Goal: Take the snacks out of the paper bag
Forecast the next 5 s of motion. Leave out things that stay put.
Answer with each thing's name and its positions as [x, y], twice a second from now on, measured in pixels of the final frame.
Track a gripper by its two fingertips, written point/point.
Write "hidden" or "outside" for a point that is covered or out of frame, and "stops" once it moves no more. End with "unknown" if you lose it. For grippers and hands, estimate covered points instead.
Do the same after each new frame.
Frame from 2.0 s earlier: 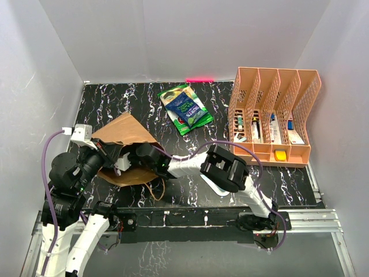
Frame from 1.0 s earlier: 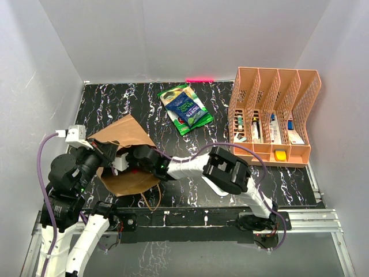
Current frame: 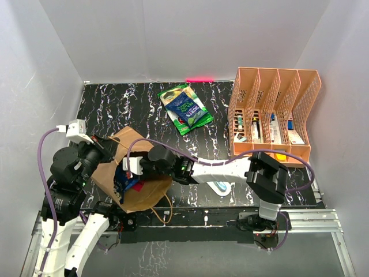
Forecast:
brown paper bag: [131, 170] [131, 170] [131, 170] [131, 168] [131, 166] [131, 164] stops
blue Kettle chips packet: [125, 181] [127, 181] [128, 180] [129, 179] [130, 178] [129, 178] [128, 179] [128, 178] [128, 178] [128, 178] [134, 177]
small red snack packet: [137, 182] hidden hidden hidden [138, 175] hidden hidden hidden hidden hidden [135, 174]
robot's left gripper: [118, 138]/[118, 138] [117, 138]/[117, 138] [116, 138]/[116, 138] [114, 136]/[114, 136] [112, 137]/[112, 137] [111, 139]/[111, 139] stops
robot's right gripper: [133, 164]/[133, 163] [133, 161]/[133, 159] [135, 158]/[135, 157] [127, 150]/[128, 149] [132, 150]/[132, 149] [135, 158]/[137, 148] [143, 165]/[144, 152] [146, 176]/[142, 160] [142, 180]/[136, 169] [137, 169]/[137, 169] [138, 162]/[138, 162]

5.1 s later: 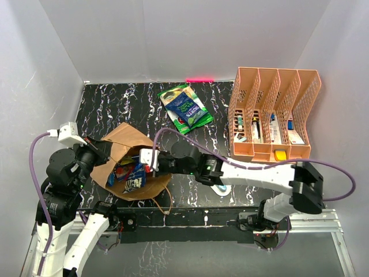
blue Kettle chips packet: [135, 176] [166, 167] [185, 148] [189, 116] [183, 100] [179, 98] [179, 103] [184, 104] [187, 105] stops
robot's left gripper: [110, 140]/[110, 140] [110, 141]/[110, 141] [109, 141]/[109, 141] [109, 141]/[109, 141] [110, 141]/[110, 141] [111, 139]/[111, 139] [110, 138]/[110, 138] [110, 140]/[110, 140] [108, 142]/[108, 142] [110, 141]/[110, 141] [115, 146]/[115, 146]
robot's right gripper: [141, 162]/[142, 161] [170, 153]/[170, 152] [194, 136]/[195, 135] [201, 108]/[202, 108] [196, 90]/[196, 90] [190, 87]/[190, 87] [191, 98]/[191, 98] [193, 108]/[194, 106] [189, 118]/[198, 106] [184, 168]/[194, 155] [161, 188]/[165, 169]

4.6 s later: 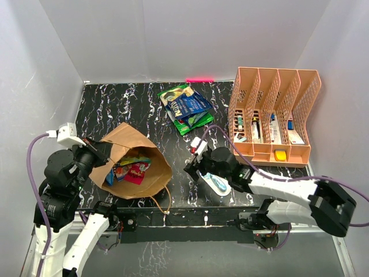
yellow-green snack packet: [134, 160] [136, 162] [137, 162] hidden hidden hidden hidden hidden [158, 163] [181, 130] [179, 103]
robot's left gripper: [111, 141]/[111, 141] [115, 147]/[115, 147] [118, 148]/[118, 148] [117, 148]/[117, 148] [116, 147]/[116, 147] [114, 148]/[114, 148] [112, 146]/[112, 146] [111, 145]/[111, 145] [111, 145]/[111, 145] [111, 146]/[111, 146] [113, 144]/[113, 144]
robot's right gripper: [183, 169]/[193, 155] [157, 193]/[161, 173] [139, 186]/[140, 170] [130, 168]/[133, 153] [126, 158]/[128, 148] [126, 154]/[126, 151] [127, 157]/[128, 154] [130, 162]/[130, 159] [156, 174]/[156, 170] [189, 137]/[191, 134] [190, 103]/[192, 101]

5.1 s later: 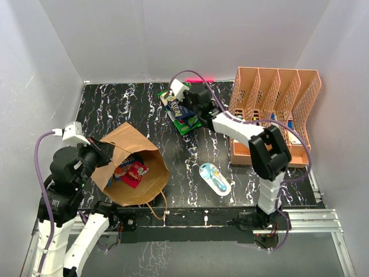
yellow-green snack packet: [178, 98] [183, 101] [183, 101] [182, 102] stops
robot's left gripper: [113, 143]/[113, 143] [115, 141]/[115, 141] [115, 141]/[115, 141] [114, 141]/[114, 141] [113, 142]/[113, 142] [111, 143]/[111, 143] [112, 144]/[112, 144] [114, 147]/[114, 147] [117, 149]/[117, 149] stops
robot's right gripper: [188, 97]/[189, 95] [188, 100]/[188, 98] [179, 103]/[179, 101] [174, 110]/[176, 103] [169, 118]/[175, 104] [179, 149]/[190, 134] [179, 168]/[185, 148] [154, 204]/[149, 183] [140, 193]/[131, 178] [138, 189]/[129, 177] [129, 178]/[123, 167]

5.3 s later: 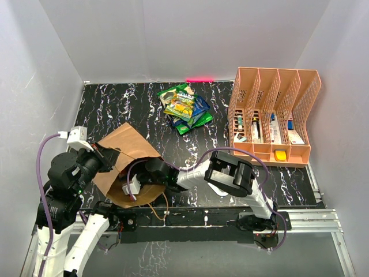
small red snack packet: hidden hidden hidden [181, 149] [192, 107] [183, 104] [180, 103] hidden [190, 132] [195, 142] [196, 144]
robot's right gripper: [127, 168]/[125, 163] [128, 169]/[128, 168] [145, 179]/[145, 179] [180, 149]/[181, 149] [192, 106]/[192, 106] [186, 92]/[186, 92] [174, 107]/[174, 107] [170, 110]/[175, 103] [173, 121]/[184, 110] [183, 144]/[195, 131] [156, 193]/[153, 172]

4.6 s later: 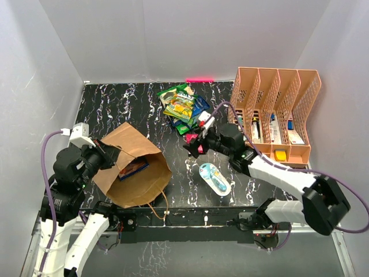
blue and orange Burts packet: [132, 167] [132, 167] hidden hidden hidden hidden [130, 176] [133, 174] [139, 166] [168, 143] [183, 130]
small light blue snack wrapper: hidden hidden hidden hidden hidden [120, 179] [125, 184] [128, 179] [131, 180] [130, 177] [130, 175]
robot's right gripper: [182, 146]/[193, 132] [151, 198]/[147, 178] [130, 187]/[123, 171] [129, 171]/[124, 156] [125, 158]/[123, 152] [125, 155]/[125, 154] [131, 161]/[131, 161] [134, 159]/[134, 158] [147, 160]/[148, 160] [187, 147]/[187, 147] [207, 125]/[208, 125]

